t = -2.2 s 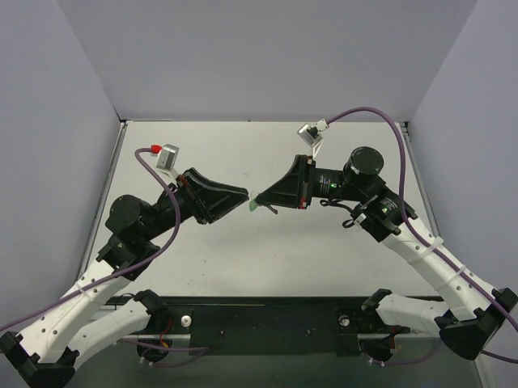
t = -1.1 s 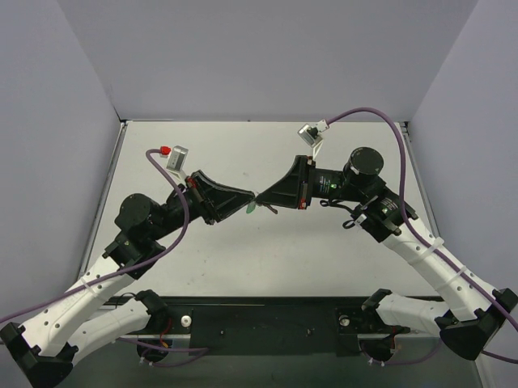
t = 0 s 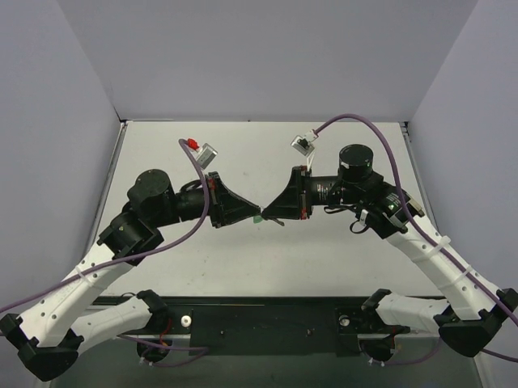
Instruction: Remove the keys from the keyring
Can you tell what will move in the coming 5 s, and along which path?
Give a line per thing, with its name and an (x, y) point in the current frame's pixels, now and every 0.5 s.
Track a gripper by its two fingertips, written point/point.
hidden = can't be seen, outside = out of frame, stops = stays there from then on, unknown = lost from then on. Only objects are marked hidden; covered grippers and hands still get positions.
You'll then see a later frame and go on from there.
silver key: (272, 219) (272, 225) (272, 229) (271, 231) (272, 232) (272, 230) (271, 227) (270, 226) stops
keyring with green tag: (258, 217) (258, 225) (257, 231) (256, 232) (257, 232) (258, 227) (256, 225) stops
robot's left gripper: (260, 209)/(260, 209) (261, 219)/(261, 219) (260, 222)/(260, 222) (258, 221)/(260, 223) (242, 201)/(250, 212) (248, 204)/(252, 211) (249, 202)/(250, 208) (252, 208)/(253, 212) stops
robot's right gripper: (262, 213)/(263, 213) (263, 223)/(263, 222) (261, 226)/(262, 226) (261, 228)/(261, 227) (261, 228)/(262, 228) (262, 225)/(262, 225) (261, 223)/(261, 222) (259, 221)/(259, 221) (258, 220)/(258, 220) stops

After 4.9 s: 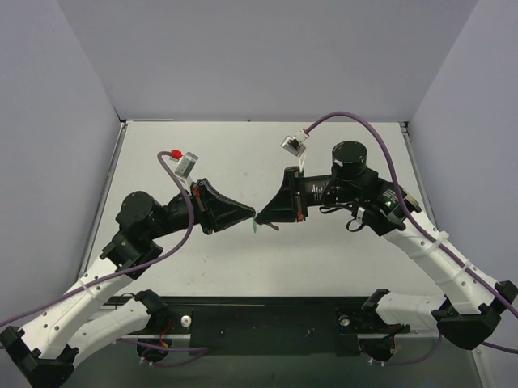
silver key: (267, 223) (267, 226) (268, 230) (265, 227) (261, 218) (264, 210) (263, 211) (263, 217) (263, 219) (263, 219) (265, 223)
keyring with green tag: (255, 223) (254, 225) (255, 228) (253, 223) (252, 210) (254, 203) (251, 205) (250, 214) (250, 212) (249, 216) (253, 221)
robot's left gripper: (255, 211)/(255, 211) (258, 213)/(258, 213) (258, 219)/(258, 219) (254, 208)/(261, 219) (243, 200)/(251, 211) (235, 199)/(244, 208) (237, 200)/(244, 209) (243, 199)/(248, 206) (248, 200)/(250, 203) (251, 203)/(252, 204) (256, 208)/(256, 208)
robot's right gripper: (256, 218)/(257, 218) (257, 221)/(258, 221) (258, 226)/(258, 225) (254, 221)/(255, 220) (252, 214)/(253, 214) (258, 203)/(259, 203) (254, 204)/(254, 204) (254, 210)/(254, 209) (254, 212)/(253, 212) (254, 212)/(253, 212) (255, 217)/(255, 216)

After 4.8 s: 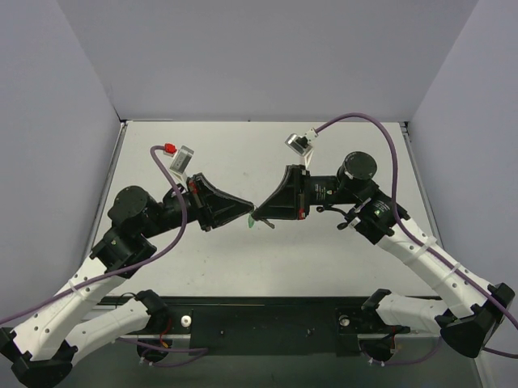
silver key: (263, 220) (269, 229) (273, 238) (272, 241) (270, 238) (269, 230) (264, 221) (263, 218) (265, 220) (269, 227) (272, 240)
keyring with green tag: (252, 217) (256, 227) (260, 238) (257, 239) (256, 235) (256, 227) (252, 216) (251, 214) (251, 215) (255, 222) (260, 235)
robot's left gripper: (254, 205)/(254, 205) (260, 215)/(260, 215) (264, 225)/(264, 225) (262, 226)/(263, 229) (249, 211)/(255, 224) (246, 203)/(250, 213) (244, 201)/(244, 207) (248, 200)/(248, 204) (251, 202)/(251, 202) (260, 208)/(260, 208) (265, 225)/(265, 225)
robot's right gripper: (254, 214)/(254, 213) (258, 224)/(258, 223) (262, 234)/(262, 233) (261, 238)/(261, 237) (260, 234)/(260, 233) (260, 225)/(260, 224) (255, 214)/(255, 213) (254, 211)/(255, 210) (254, 211)/(254, 210) (259, 217)/(259, 217) (264, 236)/(264, 235)

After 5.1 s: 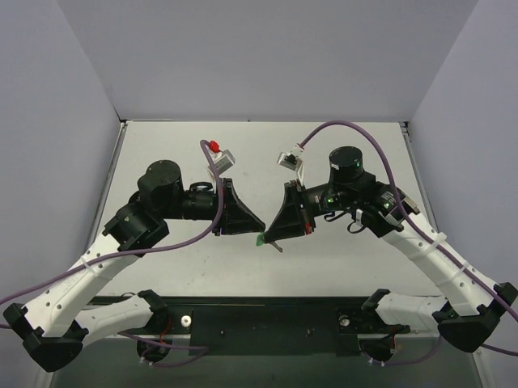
silver key: (273, 243) (272, 247) (270, 246) (270, 245) (268, 241) (265, 235) (264, 232) (263, 231) (261, 228) (260, 222) (257, 209)
keyring with green tag: (261, 238) (260, 240) (259, 241) (258, 240) (257, 235) (256, 229) (256, 229) (257, 230) (256, 226) (256, 220) (255, 210)
robot's left gripper: (265, 227)/(265, 227) (264, 231)/(264, 231) (260, 226)/(262, 231) (247, 214)/(254, 226) (252, 218)/(254, 226) (253, 220)/(253, 226) (253, 222)/(254, 225) (254, 223)/(254, 223) (253, 219)/(253, 220) (252, 214)/(252, 214) (249, 204)/(249, 204)
robot's right gripper: (264, 238)/(264, 237) (265, 243)/(265, 242) (263, 243)/(263, 242) (264, 242)/(264, 241) (262, 236)/(262, 235) (259, 229)/(259, 228) (257, 226)/(257, 226) (256, 226)/(257, 226) (255, 223)/(255, 222) (253, 220)/(255, 217) (252, 207)/(255, 203)

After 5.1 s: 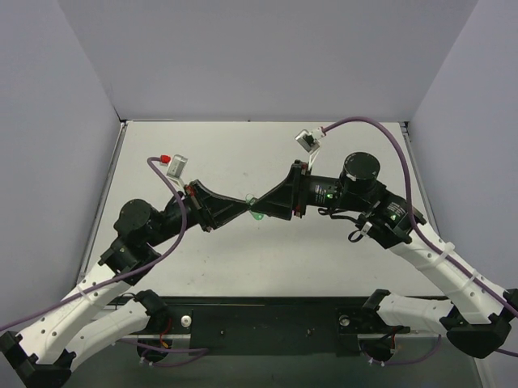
silver key: (257, 207) (256, 201) (256, 196) (256, 196) (256, 196) (253, 202) (251, 207) stops
keyring with green tag: (255, 209) (254, 205) (253, 201) (253, 201) (253, 202) (249, 207) (245, 212) stops
robot's left gripper: (249, 203)/(249, 203) (246, 197)/(246, 197) (246, 194)/(246, 194) (246, 194)/(246, 194) (246, 194)/(246, 194) (234, 195)/(238, 197) (227, 195)/(231, 197) (229, 196)/(231, 198) (225, 195)/(227, 198) (232, 195)/(234, 198) (233, 197)/(233, 197)
robot's right gripper: (253, 205)/(257, 201) (255, 191)/(259, 189) (254, 188)/(256, 187) (251, 187)/(253, 186) (250, 188)/(251, 188) (249, 196)/(250, 196) (242, 199)/(242, 199) stops

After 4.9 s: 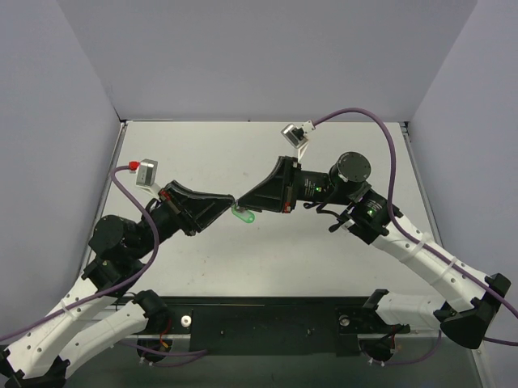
silver key: (248, 208) (247, 205) (246, 201) (244, 199) (256, 192) (279, 200) (285, 211) (277, 207) (272, 176) (261, 179) (253, 197)
keyring with green tag: (242, 213) (241, 214) (240, 216) (239, 214) (234, 219) (234, 226) (231, 244) (222, 245) (223, 247) stops
robot's left gripper: (233, 196)/(233, 197) (233, 199)/(233, 199) (232, 203)/(232, 203) (232, 206)/(232, 206) (232, 205)/(232, 205) (232, 212)/(232, 212) (226, 235)/(226, 235) (218, 238)/(218, 238) (220, 241)/(220, 241) (221, 241)/(221, 241) (224, 234)/(224, 234)
robot's right gripper: (239, 199)/(239, 199) (238, 200)/(238, 200) (237, 194)/(237, 194) (235, 192)/(236, 192) (247, 186)/(248, 186) (278, 194)/(279, 194) (284, 208)/(285, 208) (277, 207)/(278, 207) (269, 171)/(270, 171) (261, 161)/(273, 165) (265, 157)/(286, 167)

